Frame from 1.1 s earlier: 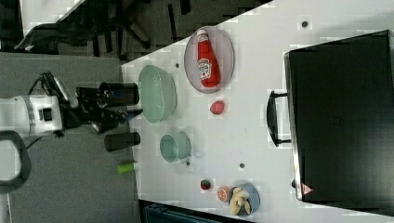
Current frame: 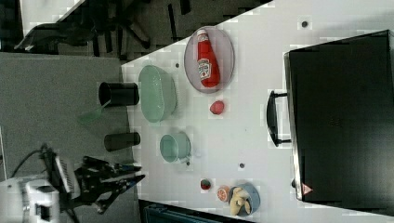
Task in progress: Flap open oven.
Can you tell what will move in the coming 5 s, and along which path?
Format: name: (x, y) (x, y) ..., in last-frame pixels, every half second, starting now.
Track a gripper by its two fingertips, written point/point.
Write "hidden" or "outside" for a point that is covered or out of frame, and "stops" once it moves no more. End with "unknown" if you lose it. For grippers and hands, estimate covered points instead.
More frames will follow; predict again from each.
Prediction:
oven door with black handle: (287, 120) (287, 120) (287, 120) (287, 120) (287, 120) (287, 120) (284, 118) (277, 116) stops
black robot gripper: (141, 168)/(145, 176) (192, 153)/(191, 161) (244, 139)/(238, 146) (275, 129)/(266, 136) (279, 127)/(269, 131) (284, 124)/(273, 126) (281, 121)/(272, 121) (267, 120)/(264, 120) (261, 120)/(259, 121) (262, 119)/(261, 120) (231, 115)/(227, 115)

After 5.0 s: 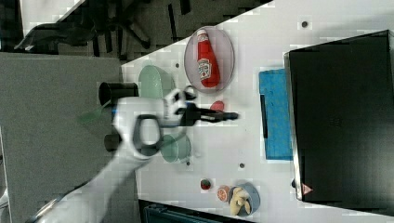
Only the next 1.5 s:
black robot gripper: (238, 116)/(234, 116) (145, 102)/(149, 105) (135, 114)/(139, 119) (129, 121)/(133, 127)

